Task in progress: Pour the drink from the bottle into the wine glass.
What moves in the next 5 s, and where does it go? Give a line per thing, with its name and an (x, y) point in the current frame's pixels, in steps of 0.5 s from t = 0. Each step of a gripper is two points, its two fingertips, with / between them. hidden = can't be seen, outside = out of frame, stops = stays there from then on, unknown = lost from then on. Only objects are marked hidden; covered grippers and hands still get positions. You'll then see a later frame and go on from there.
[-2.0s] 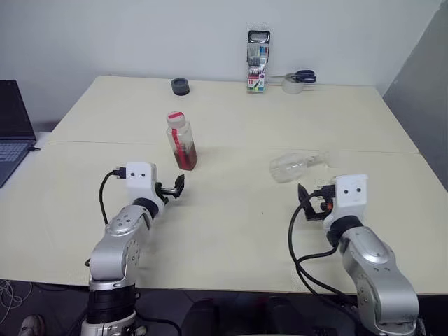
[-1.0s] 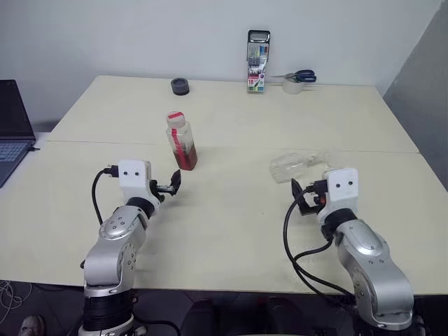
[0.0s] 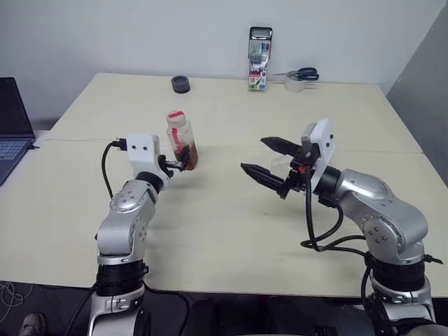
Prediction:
clear drink bottle with red stripe: (183, 143) (183, 143) (182, 143) (181, 142) (178, 142) (192, 144) (236, 166) (251, 166) (255, 163) (253, 165) (250, 168)
bottle cap with red stripe: (176, 118) (176, 118) (175, 118) (173, 117) (169, 118) (187, 119) (236, 135) (253, 136) (258, 133) (254, 136) (249, 140)
left gripper: (150, 144)/(188, 146) (158, 133)/(195, 136) (160, 129)/(194, 131) (165, 127)/(189, 127) (161, 127)/(185, 127) (178, 129)/(200, 132) (234, 142)/(247, 156) (251, 140)/(262, 159) (255, 137)/(266, 157) (253, 141)/(263, 161) (251, 145)/(259, 166)
right gripper: (240, 164)/(260, 139) (244, 162)/(266, 140) (247, 162)/(269, 139) (249, 159)/(272, 138) (251, 158)/(275, 137) (254, 153)/(279, 134) (245, 142)/(272, 124) (241, 139)/(267, 124) (243, 134)/(265, 124) (250, 144)/(271, 126) (256, 154)/(278, 127)

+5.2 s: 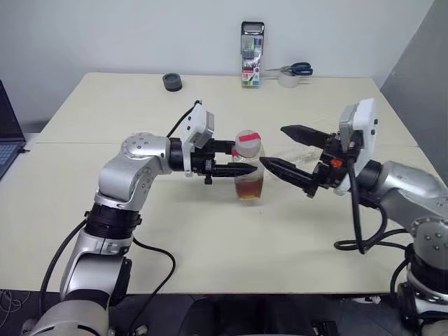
clear drink bottle with red stripe: (249, 169) (254, 167) (255, 168) (252, 175) (250, 179) (249, 174) stops
left gripper: (251, 146)/(258, 168) (254, 144)/(262, 165) (255, 145)/(263, 166) (254, 153)/(261, 175) (252, 158)/(259, 180) (250, 153)/(257, 172) stops
right gripper: (259, 158)/(281, 128) (245, 146)/(271, 123) (239, 144)/(260, 126) (245, 153)/(259, 131) (250, 158)/(266, 129) (237, 148)/(265, 123) (235, 149)/(262, 123) (233, 152)/(259, 124) (232, 155)/(255, 125) (232, 143)/(249, 124) (235, 140)/(246, 122)

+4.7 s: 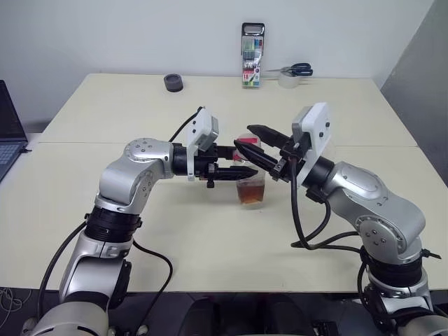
clear drink bottle with red stripe: (250, 174) (250, 175) (244, 176) (243, 175) (243, 171) (201, 118) (157, 132) (153, 138) (159, 136) stops
bottle cap with red stripe: (248, 144) (261, 143) (311, 167) (324, 192) (317, 197) (318, 196) (321, 198) stops
left gripper: (251, 151)/(258, 172) (251, 153)/(259, 174) (247, 155)/(253, 175) (247, 155)/(253, 174) (245, 151)/(252, 170) (191, 107)/(212, 111) (140, 121)/(164, 121) (133, 127)/(158, 126) (132, 126)/(166, 126) (130, 129)/(168, 129) (150, 170)/(184, 179)
right gripper: (233, 141)/(246, 127) (245, 144)/(257, 127) (296, 162)/(312, 155) (309, 179)/(329, 178) (299, 173)/(328, 165) (263, 169)/(288, 145) (246, 165)/(268, 137) (245, 162)/(268, 136) (246, 161)/(269, 135) (245, 160)/(269, 135) (267, 182)/(291, 156)

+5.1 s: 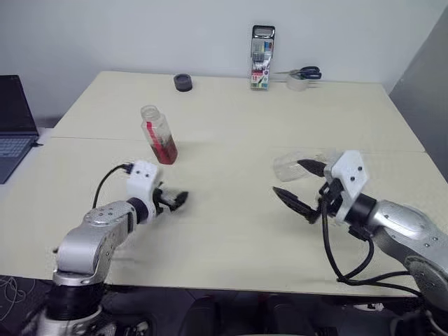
clear drink bottle with red stripe: (159, 135) (149, 138) (148, 138) (148, 138) (145, 139) (137, 141) (149, 138) (149, 138) (146, 139) (144, 140) (149, 138)
bottle cap with red stripe: (325, 200) (318, 196) (316, 195) (316, 195) (315, 194) (311, 191) (318, 194) (317, 194) (316, 193) (314, 192) (318, 194)
clear wine glass: (302, 165) (296, 162) (294, 162) (294, 162) (288, 151) (260, 109) (245, 114) (246, 133) (235, 136) (223, 139) (228, 138)
left gripper: (155, 180)/(188, 192) (216, 167)/(232, 193) (223, 170)/(239, 195) (221, 171)/(237, 195) (214, 174)/(232, 198) (188, 190)/(210, 210) (172, 201)/(198, 217) (169, 201)/(197, 217) (159, 200)/(190, 213) (149, 198)/(182, 209) (148, 182)/(181, 190)
right gripper: (272, 187)/(297, 162) (324, 176)/(341, 148) (316, 170)/(323, 144) (306, 164)/(308, 140) (300, 151)/(303, 141) (267, 124)/(272, 117) (240, 138)/(249, 133) (239, 154)/(250, 148) (228, 158)/(242, 151) (217, 162)/(234, 153) (216, 163)/(239, 149)

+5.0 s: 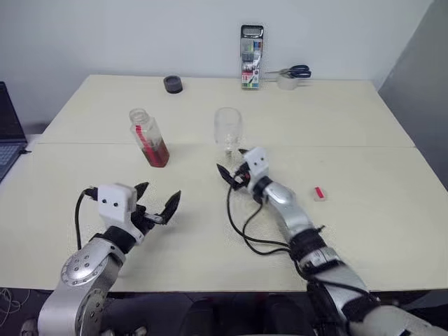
clear drink bottle with red stripe: (149, 138) (149, 138) (149, 138) (149, 138) (149, 138) (149, 138) (156, 128) (197, 83) (191, 81) (194, 86) (193, 85)
left gripper: (148, 182)/(181, 190) (118, 165)/(155, 167) (112, 152)/(150, 154) (125, 145)/(161, 148) (132, 140)/(167, 144) (133, 135)/(165, 138) (145, 126)/(168, 129) (190, 76)/(211, 90) (192, 68)/(201, 91) (202, 72)/(201, 95) (201, 70)/(199, 94)
right gripper: (216, 163)/(239, 149) (251, 177)/(274, 151) (246, 178)/(270, 153) (248, 172)/(273, 148) (252, 170)/(277, 147) (254, 167)/(281, 145) (258, 161)/(286, 139) (264, 144)/(293, 121) (259, 143)/(290, 120) (257, 144)/(288, 122) (255, 150)/(285, 128)

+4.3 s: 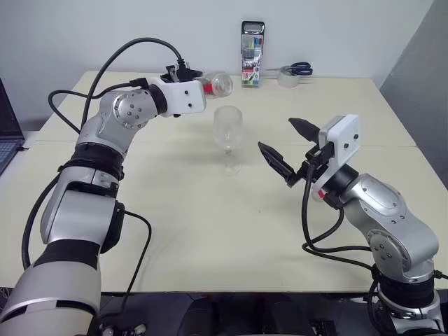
clear drink bottle with red stripe: (195, 86) (193, 85) (192, 84) (191, 83) (191, 78) (191, 78) (190, 78) (192, 72) (195, 65) (158, 109) (152, 137)
left gripper: (202, 72)/(202, 96) (201, 71)/(200, 95) (200, 69)/(197, 93) (199, 67)/(195, 92) (198, 64)/(194, 88) (198, 64)/(194, 88) (197, 64)/(193, 89) (193, 61)/(200, 82) (188, 57)/(206, 76) (145, 110)/(168, 112) (140, 137)/(163, 138)
right gripper: (258, 141)/(288, 119) (256, 148)/(286, 126) (254, 154)/(284, 132) (253, 160)/(282, 137) (253, 160)/(283, 137) (253, 161)/(283, 139) (253, 162)/(281, 140) (252, 164)/(280, 141) (251, 166)/(279, 141) (247, 193)/(269, 161) (246, 194)/(267, 161)

